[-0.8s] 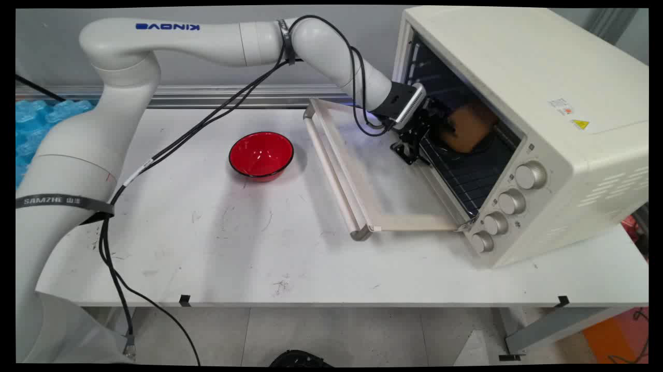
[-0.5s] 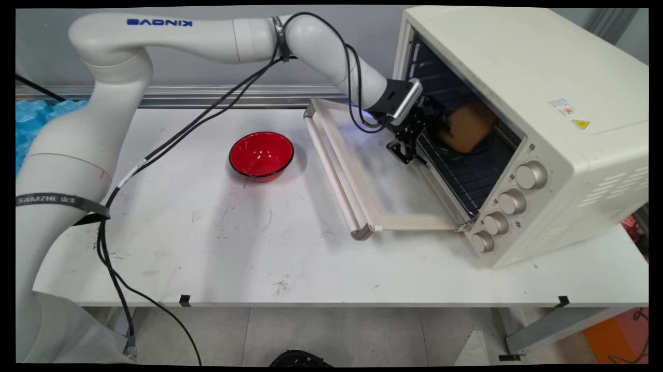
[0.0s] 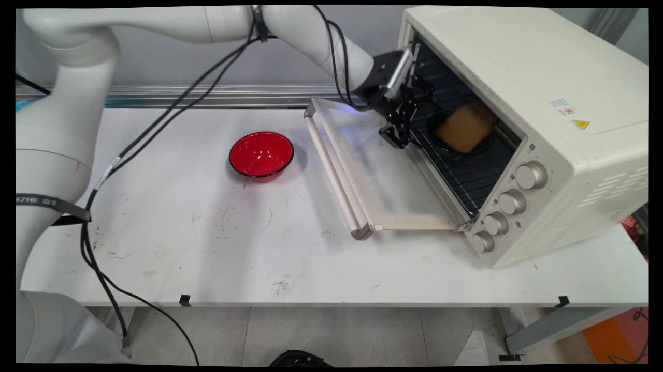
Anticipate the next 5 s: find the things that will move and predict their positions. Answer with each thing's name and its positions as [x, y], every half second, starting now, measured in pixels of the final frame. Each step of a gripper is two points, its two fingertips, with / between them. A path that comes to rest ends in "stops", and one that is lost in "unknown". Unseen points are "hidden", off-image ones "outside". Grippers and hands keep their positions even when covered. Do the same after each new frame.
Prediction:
black robot gripper: [423, 145]/[433, 91] [410, 132]/[421, 90] [385, 131]/[390, 94] [356, 133]/[355, 99] [329, 146]/[327, 123] [303, 162]/[304, 156] [293, 182]/[295, 178] [302, 186]/[304, 182] [312, 187]/[315, 183] [322, 184]/[324, 180] [327, 178]/[328, 174]

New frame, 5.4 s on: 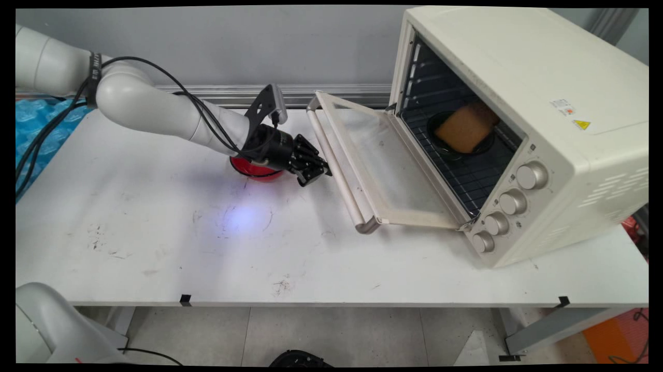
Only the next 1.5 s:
cream oven door with glass window: [380, 162] [385, 156] [397, 147] [408, 138]
black robot gripper: [330, 174]/[330, 169] [336, 162]/[336, 158] [350, 139]/[350, 135] [365, 115]/[365, 111]

